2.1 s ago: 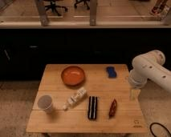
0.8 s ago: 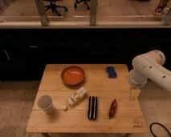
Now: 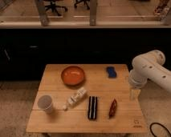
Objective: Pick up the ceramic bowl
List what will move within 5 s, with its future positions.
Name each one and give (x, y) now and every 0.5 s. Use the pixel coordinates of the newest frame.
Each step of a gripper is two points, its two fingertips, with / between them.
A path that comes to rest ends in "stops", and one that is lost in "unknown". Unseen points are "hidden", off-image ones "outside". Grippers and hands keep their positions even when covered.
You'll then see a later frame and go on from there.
robot's right gripper: (132, 98)/(127, 79) (123, 93)/(118, 75) (118, 91)/(112, 73) (111, 88)/(103, 71) (105, 86)/(96, 70) (100, 85)/(90, 69) (98, 83)/(87, 68) (95, 81)/(84, 68) (93, 80)/(82, 66) (90, 78)/(80, 66) (89, 78)/(78, 67)

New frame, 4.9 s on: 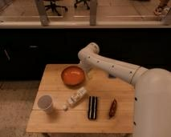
orange ceramic bowl: (73, 76) (73, 76) (73, 76) (73, 76) (73, 76) (73, 76) (73, 76) (73, 75) (72, 75) (75, 69) (73, 68)
robot's right gripper: (89, 78)/(79, 66) (88, 79)/(78, 68) (88, 80)/(77, 69) (88, 80)/(77, 69) (88, 80)/(77, 70) (88, 80)/(77, 70) (87, 80)/(77, 70) (86, 80)/(77, 72) (83, 77)/(80, 74) (82, 72)/(81, 71) (80, 71)/(79, 70)

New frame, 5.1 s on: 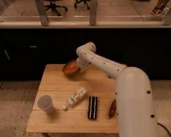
orange ceramic bowl: (73, 68) (69, 67) (66, 67) (64, 67) (62, 67) (61, 67) (59, 68) (58, 68) (56, 68) (55, 68) (54, 66)
robot's right gripper: (80, 71)/(78, 69) (77, 70)/(75, 68) (74, 68)/(73, 67) (72, 68)/(71, 67) (72, 69)/(68, 67) (70, 68)/(67, 67) (68, 66)/(67, 66) (71, 67)/(63, 66) (67, 66)/(63, 65) (63, 65)/(62, 65) (63, 63)/(62, 63)

